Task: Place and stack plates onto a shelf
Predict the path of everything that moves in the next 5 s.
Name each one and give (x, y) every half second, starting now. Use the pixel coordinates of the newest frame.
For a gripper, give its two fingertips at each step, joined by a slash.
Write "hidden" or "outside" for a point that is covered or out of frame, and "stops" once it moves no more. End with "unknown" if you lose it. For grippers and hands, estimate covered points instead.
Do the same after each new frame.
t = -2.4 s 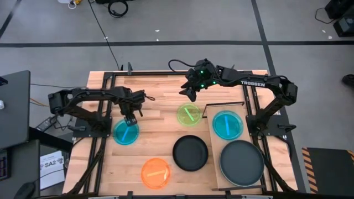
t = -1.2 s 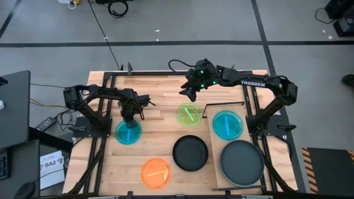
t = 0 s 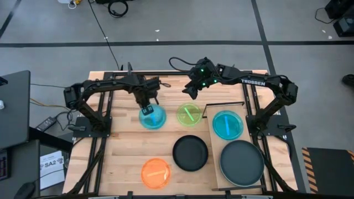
translucent blue plate: (153, 117) (161, 101) (170, 86) (173, 84) (175, 84) (174, 83) (175, 84) (175, 85) (191, 89) (206, 94) (222, 104)
robot's left gripper: (146, 106)/(146, 106) (155, 88)/(155, 88) (158, 79)/(158, 79) (160, 77)/(160, 77) (162, 78)/(162, 78) (162, 78)/(163, 78) (162, 77)/(163, 78) (159, 78)/(162, 80) (152, 81)/(154, 85) (159, 83)/(161, 86) (163, 85)/(164, 88)
robot's right gripper: (182, 92)/(185, 87) (183, 92)/(185, 87) (183, 88)/(187, 84) (184, 87)/(186, 84) (185, 84)/(186, 83) (185, 83)/(185, 83) (185, 83)/(185, 83) (186, 84)/(186, 84) (191, 80)/(191, 80) (215, 89)/(215, 89) (235, 104)/(235, 104)

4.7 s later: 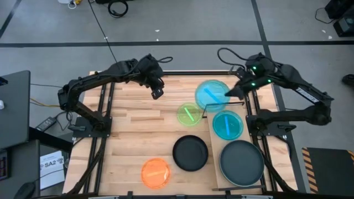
translucent blue plate: (212, 96) (225, 109) (228, 119) (229, 123) (229, 124) stops
robot's left gripper: (162, 84)/(164, 87) (163, 85)/(164, 88) (163, 85)/(164, 88) (163, 85)/(164, 88) (163, 85)/(164, 88) (163, 85)/(164, 88) (163, 85)/(164, 88) (163, 85)/(164, 89) (163, 94)/(165, 97) (165, 115)/(167, 119) (153, 141)/(155, 145)
robot's right gripper: (224, 95)/(224, 95) (239, 109)/(239, 109) (241, 116)/(241, 115) (240, 119)/(240, 119) (240, 119)/(240, 118) (239, 120)/(241, 117) (238, 119)/(241, 114) (237, 114)/(241, 108) stops

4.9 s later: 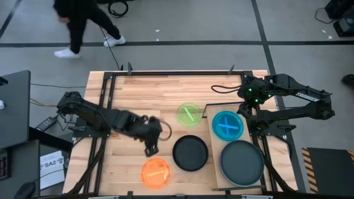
translucent orange plate: (155, 173) (155, 173) (155, 173) (155, 173) (155, 173) (155, 174) (153, 176) (152, 174) (155, 156) (167, 129) (177, 106)
robot's left gripper: (156, 136)/(158, 141) (151, 154)/(152, 158) (149, 155)/(150, 160) (148, 159)/(149, 163) (148, 161)/(149, 165) (149, 162)/(149, 163) (149, 162)/(149, 163) (147, 161)/(147, 161) (148, 145)/(148, 145) (158, 117)/(158, 117) (165, 98)/(165, 98)
robot's right gripper: (237, 114)/(241, 108) (234, 113)/(238, 107) (234, 113)/(238, 107) (234, 113)/(238, 107) (234, 113)/(238, 107) (234, 113)/(238, 107) (234, 113)/(238, 107) (234, 113)/(238, 107) (230, 111)/(233, 105) (215, 100)/(218, 95) (195, 93)/(198, 88)

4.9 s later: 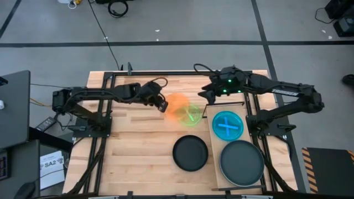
translucent orange plate: (176, 107) (178, 103) (179, 98) (179, 97) (179, 97) (181, 95) (183, 91) (193, 87) (213, 95) (227, 108) (229, 115)
robot's left gripper: (165, 101)/(165, 101) (167, 92)/(167, 92) (167, 92)/(167, 92) (167, 92)/(167, 92) (167, 92)/(167, 92) (168, 91)/(170, 92) stops
robot's right gripper: (198, 94)/(202, 89) (188, 93)/(193, 88) (189, 91)/(192, 88) (190, 90)/(191, 89) (190, 90)/(191, 89) (190, 90)/(190, 89) (193, 86)/(193, 86) (201, 74)/(201, 74) (221, 85)/(221, 84) (236, 94)/(236, 94) (235, 106)/(235, 106)

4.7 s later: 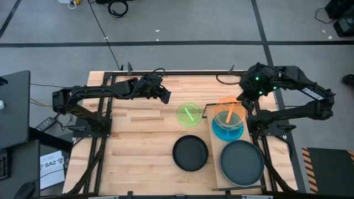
translucent orange plate: (230, 113) (229, 117) (228, 121) (228, 124) stops
robot's left gripper: (168, 90)/(171, 92) (168, 90)/(171, 92) (168, 90)/(171, 92) (168, 90)/(171, 92) (168, 90)/(171, 92) (170, 97)/(173, 99) (174, 119)/(176, 121) (172, 137)/(175, 140) (174, 142)/(177, 144) (176, 144)/(178, 146) (177, 144)/(177, 145)
robot's right gripper: (236, 100)/(237, 100) (234, 108)/(234, 108) (234, 109)/(234, 109) (233, 111)/(234, 108) stops

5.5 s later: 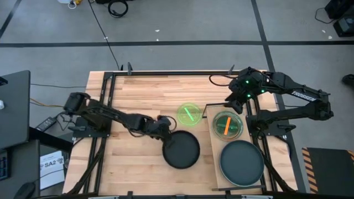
black plate: (181, 150) (184, 125) (184, 117) (184, 112) (184, 111) (186, 109) (187, 107) (191, 99) (194, 91) (201, 87) (216, 103)
robot's left gripper: (171, 136)/(172, 136) (173, 113)/(173, 114) (172, 103)/(173, 103) (172, 101)/(172, 102) (172, 101)/(173, 102) (173, 100)/(174, 102) (173, 98)/(176, 101) (175, 98)/(177, 100) stops
robot's right gripper: (224, 107)/(225, 101) (207, 98)/(210, 94) (195, 99)/(197, 95) (192, 101)/(195, 98) (193, 99)/(194, 99) (193, 99)/(194, 99) (194, 96)/(195, 96) (201, 85)/(201, 85) (205, 79)/(206, 78) (211, 73)/(212, 73) (223, 91)/(223, 91)

